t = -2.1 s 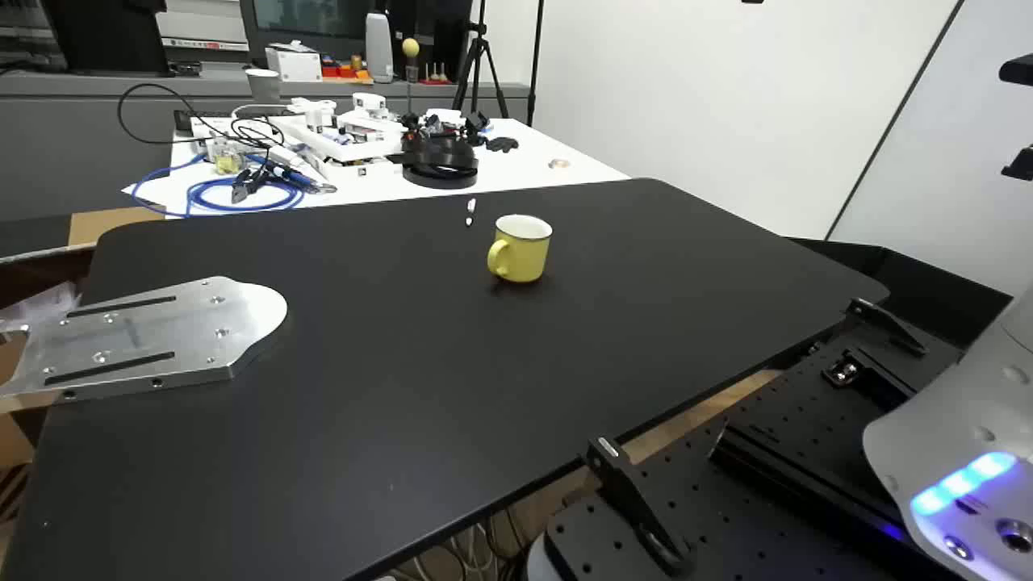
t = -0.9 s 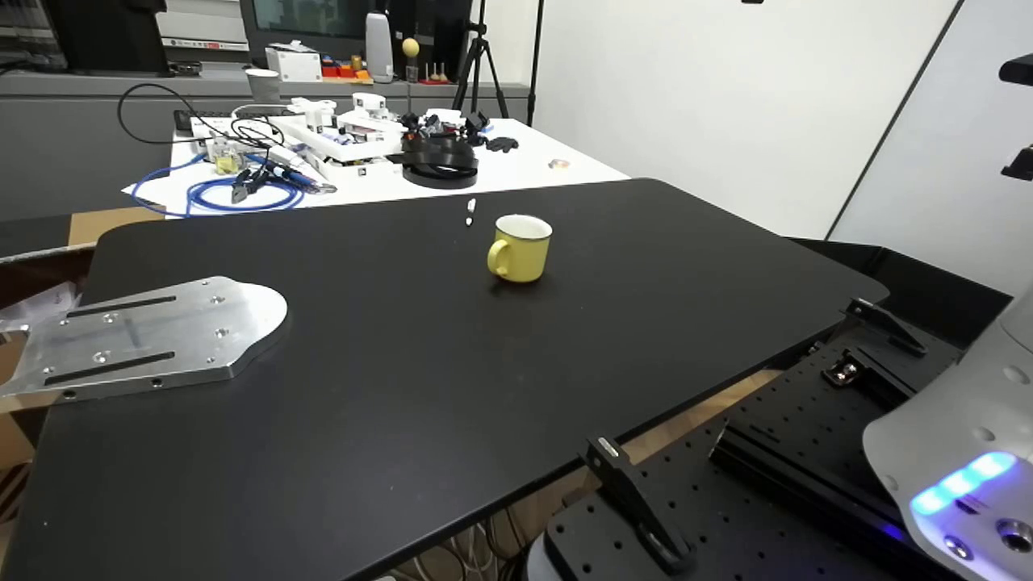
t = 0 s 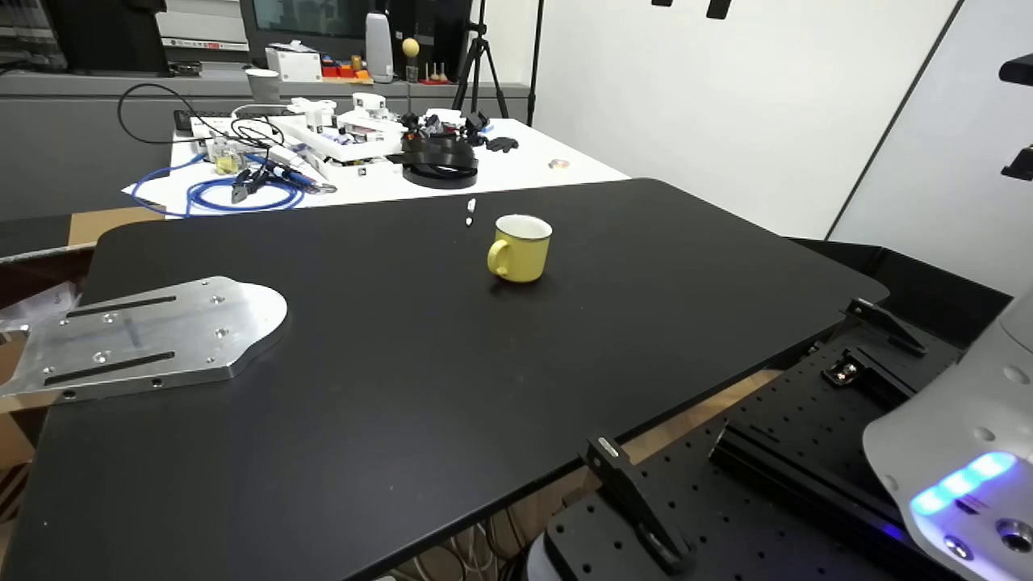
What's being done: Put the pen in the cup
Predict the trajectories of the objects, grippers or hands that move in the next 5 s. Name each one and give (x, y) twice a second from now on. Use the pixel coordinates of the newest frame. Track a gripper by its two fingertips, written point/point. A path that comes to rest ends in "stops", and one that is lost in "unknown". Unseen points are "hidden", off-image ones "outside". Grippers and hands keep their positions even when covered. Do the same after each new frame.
gripper: (711, 17)/(661, 6) (650, 18)/(601, 10) (581, 22)/(532, 15) (551, 23)/(502, 15) (518, 38)/(470, 26) (501, 75)/(453, 67) (502, 71)/(455, 64) (499, 90)/(453, 83) (501, 145)/(458, 138) (501, 175)/(459, 168) (497, 193)/(456, 187)

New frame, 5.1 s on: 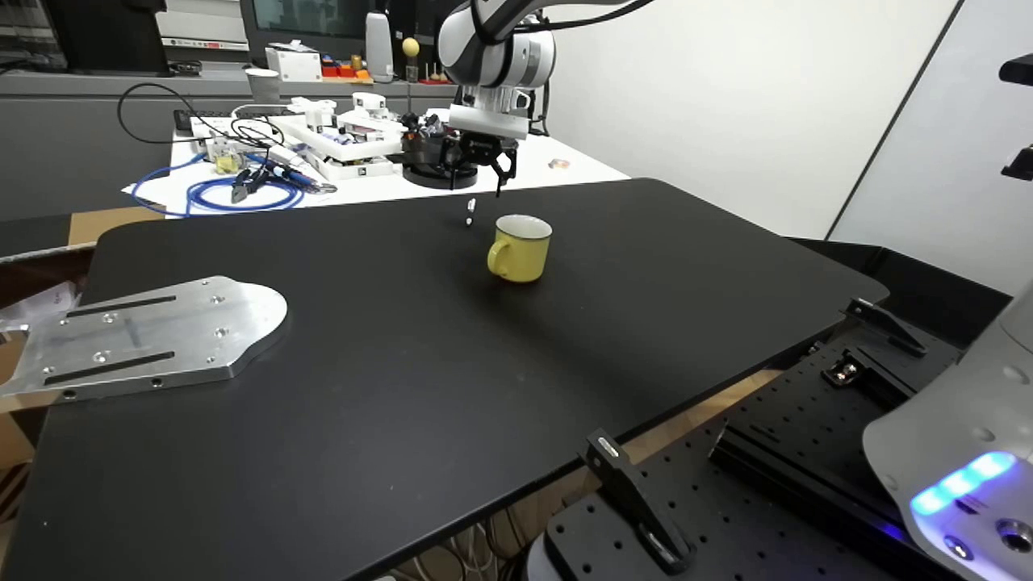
black and white pen: (470, 211) (470, 211) (470, 211) (470, 211) (477, 194) (487, 168) (523, 145) (540, 150) (537, 157) (532, 163) (526, 184)
gripper: (496, 195)/(455, 188) (492, 205)/(451, 199) (491, 213)/(450, 207) (481, 217)/(458, 214) (473, 216)/(468, 215) (488, 181)/(483, 181) (529, 144)/(523, 144) (551, 147)/(544, 148) (539, 147)/(531, 146) (538, 141)/(530, 141) (533, 172)/(525, 171)

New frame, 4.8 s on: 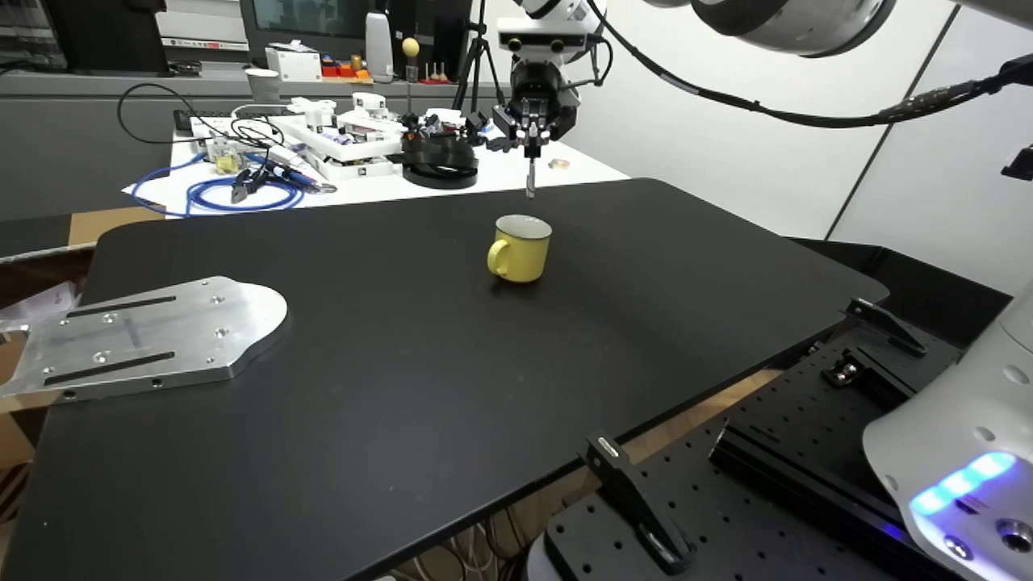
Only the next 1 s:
black and white pen: (531, 171) (519, 203) (525, 235)
gripper: (536, 157)/(528, 157) (522, 191)/(515, 191) (515, 179)/(484, 175)

